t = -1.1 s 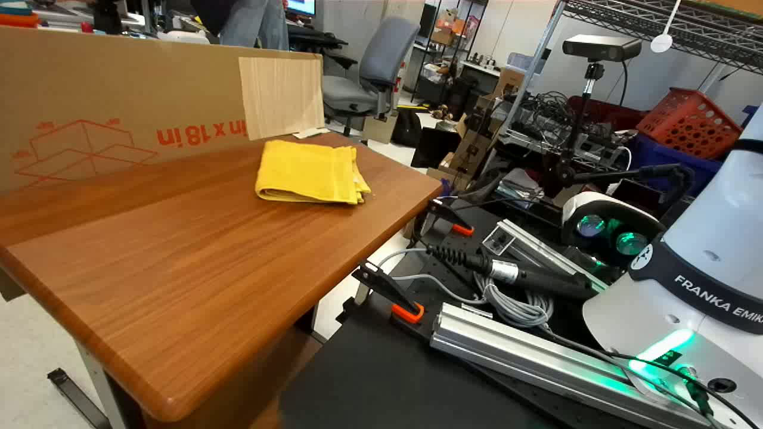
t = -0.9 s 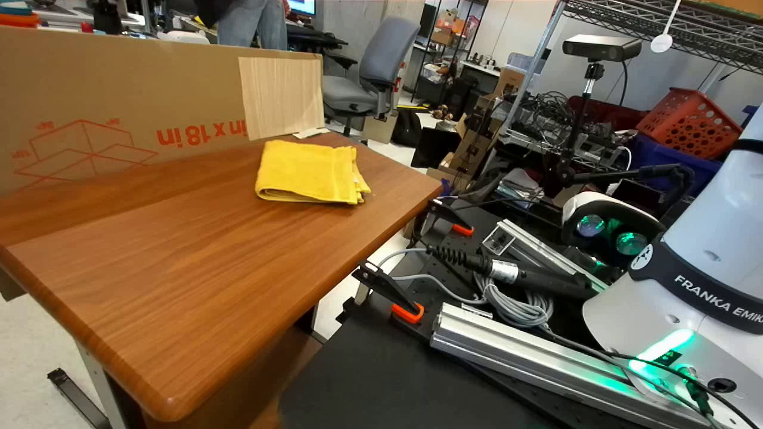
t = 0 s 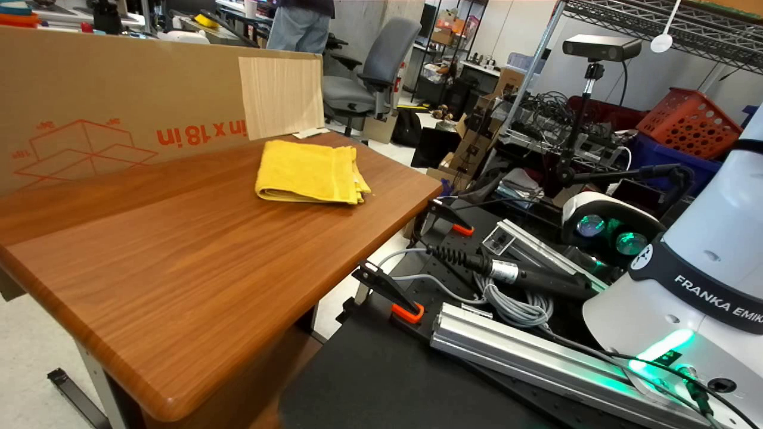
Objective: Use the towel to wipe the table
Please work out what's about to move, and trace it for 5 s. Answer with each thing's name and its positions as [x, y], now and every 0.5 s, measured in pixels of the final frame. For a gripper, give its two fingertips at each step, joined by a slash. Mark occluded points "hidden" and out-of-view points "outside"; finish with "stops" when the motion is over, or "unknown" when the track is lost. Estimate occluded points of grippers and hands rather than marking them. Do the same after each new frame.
folded yellow towel: [311, 172] [311, 172] [311, 172] [311, 172] [311, 172] [311, 172] [311, 172] [313, 171] [316, 171] [346, 164] [373, 167]
gripper: outside outside outside outside [390, 32]/[332, 24] [382, 37]/[324, 32] [358, 88]/[302, 89] [339, 159]/[293, 159] [336, 179]/[292, 179] [369, 175]/[329, 170] [396, 177]/[357, 176]

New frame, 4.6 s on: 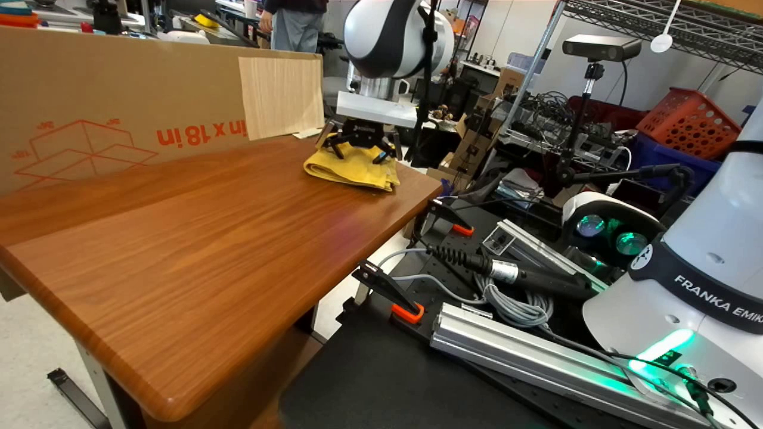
folded yellow towel: [354, 162] [378, 168] [373, 178] [345, 198] [308, 213] [259, 222] [213, 227] [200, 201] [286, 184] [340, 172] [336, 168]
gripper: [375, 174]/[336, 169] [398, 178]/[359, 178] [389, 177]/[350, 189] [368, 178]/[332, 204] [326, 201]/[286, 238] [300, 219]/[248, 255] [253, 203]/[182, 218] [248, 195]/[182, 203] [328, 180]/[280, 187] [366, 173]/[323, 177] [383, 130]/[339, 124]

